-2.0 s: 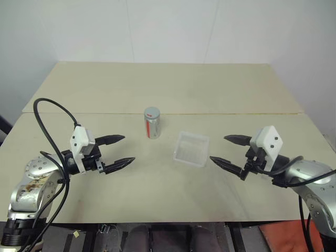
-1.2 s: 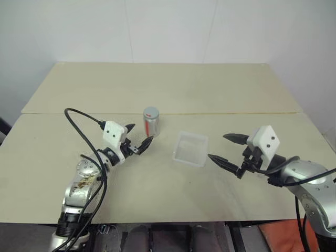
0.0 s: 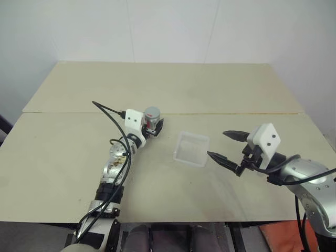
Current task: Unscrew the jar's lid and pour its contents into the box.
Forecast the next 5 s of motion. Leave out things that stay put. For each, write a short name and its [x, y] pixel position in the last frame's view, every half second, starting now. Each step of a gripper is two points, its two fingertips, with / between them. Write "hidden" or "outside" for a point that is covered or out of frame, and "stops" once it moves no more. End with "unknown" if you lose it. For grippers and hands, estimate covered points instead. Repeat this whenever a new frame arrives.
silver jar with red stripe: [152, 125] [153, 124] [149, 126] [159, 134] [162, 136] [162, 141] [162, 148] [158, 148] [156, 144] [153, 140] [152, 139]
grey lid with red mark: [152, 113] [153, 112] [146, 112] [157, 119] [160, 121] [160, 126] [161, 135] [157, 135] [155, 131] [152, 127] [151, 125]
left gripper: [144, 113]/[163, 119] [148, 114]/[162, 118] [147, 113]/[158, 122] [160, 122]/[167, 135] [163, 123]/[171, 137] [164, 127]/[170, 143] [167, 136]/[170, 154] [164, 136]/[166, 154] [161, 132]/[163, 149] [157, 127]/[161, 144] [156, 125]/[159, 141]
right gripper: [223, 133]/[207, 152] [223, 132]/[206, 151] [201, 110]/[186, 133] [167, 104]/[153, 126] [159, 108]/[148, 124] [156, 114]/[148, 130] [153, 123]/[156, 144] [150, 122]/[155, 147] [148, 115]/[145, 139] [147, 108]/[135, 130] [152, 108]/[137, 129]

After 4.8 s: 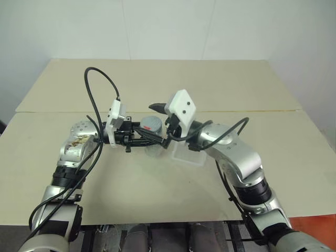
right gripper: [149, 107]/[133, 128] [158, 109]/[143, 132] [166, 105]/[152, 128] [167, 99]/[152, 122] [153, 104]/[138, 127] [153, 108]/[138, 130] [177, 104]/[161, 123] [169, 105]/[156, 126] [153, 108]/[141, 131] [147, 109]/[136, 131] [151, 110]/[140, 132]

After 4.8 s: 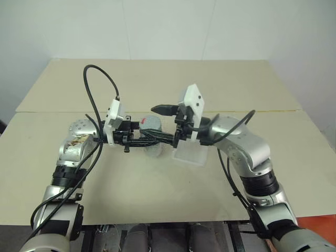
silver jar with red stripe: [152, 139] [152, 139] [152, 139] [152, 139] [152, 139] [152, 140] [151, 141] [152, 138] [155, 132] [166, 113] [187, 104]
grey lid with red mark: [150, 124] [150, 125] [150, 125] [150, 125] [150, 125] [150, 124] [166, 116] [209, 121] [229, 141] [230, 145] [232, 146]
left gripper: [156, 125]/[161, 141] [156, 126]/[160, 142] [156, 126]/[160, 142] [156, 126]/[160, 142] [156, 126]/[160, 142] [156, 126]/[160, 142] [156, 129]/[160, 144] [157, 127]/[162, 142] [160, 121]/[166, 137] [169, 101]/[173, 118] [192, 98]/[195, 110]
right gripper: [151, 109]/[140, 131] [152, 110]/[141, 133] [154, 111]/[143, 136] [149, 112]/[138, 137] [145, 110]/[135, 131] [144, 111]/[136, 128] [162, 103]/[153, 119] [208, 110]/[196, 119] [231, 131]/[215, 135] [230, 134]/[215, 145] [226, 136]/[215, 151]

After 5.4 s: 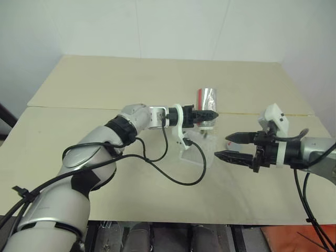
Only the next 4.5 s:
silver jar with red stripe: [207, 109] [197, 107] [166, 101] [155, 121] [152, 128] stops
small brown capsule: [202, 132] [199, 155] [197, 154] stops
small brown capsule: [205, 135] [205, 157] [203, 156] stops
left gripper: [214, 109]/[218, 115] [204, 103]/[207, 113] [170, 86]/[172, 104] [149, 112]/[164, 119] [145, 119]/[161, 126] [142, 120]/[160, 132] [133, 139]/[143, 160] [118, 128]/[120, 154] [121, 132]/[122, 160] [122, 135]/[123, 163]
right gripper: [225, 138]/[214, 153] [225, 138]/[214, 154] [223, 135]/[213, 152] [221, 135]/[212, 153] [221, 135]/[211, 153] [220, 136]/[211, 154] [219, 140]/[210, 158] [222, 140]/[215, 162] [225, 137]/[216, 160] [225, 136]/[216, 158]

